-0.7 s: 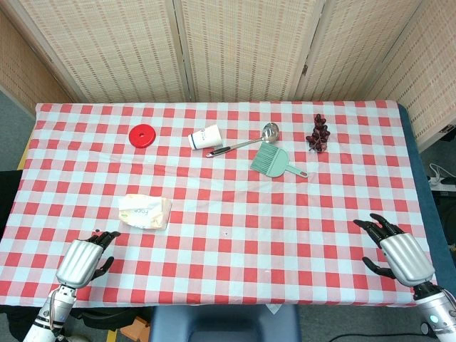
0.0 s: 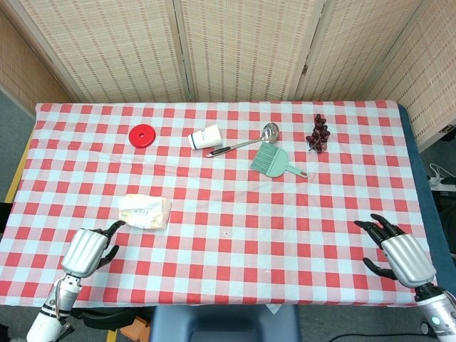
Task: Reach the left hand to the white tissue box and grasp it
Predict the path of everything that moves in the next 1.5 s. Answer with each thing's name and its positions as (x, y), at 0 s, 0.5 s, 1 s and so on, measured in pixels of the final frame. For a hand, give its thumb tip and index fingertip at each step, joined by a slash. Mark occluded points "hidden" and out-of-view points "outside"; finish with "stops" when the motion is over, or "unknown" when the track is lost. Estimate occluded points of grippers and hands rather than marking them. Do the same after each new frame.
left hand: (118, 247)/(125, 222) (140, 224)/(149, 202) (151, 215)/(156, 200) (150, 213)/(150, 207)

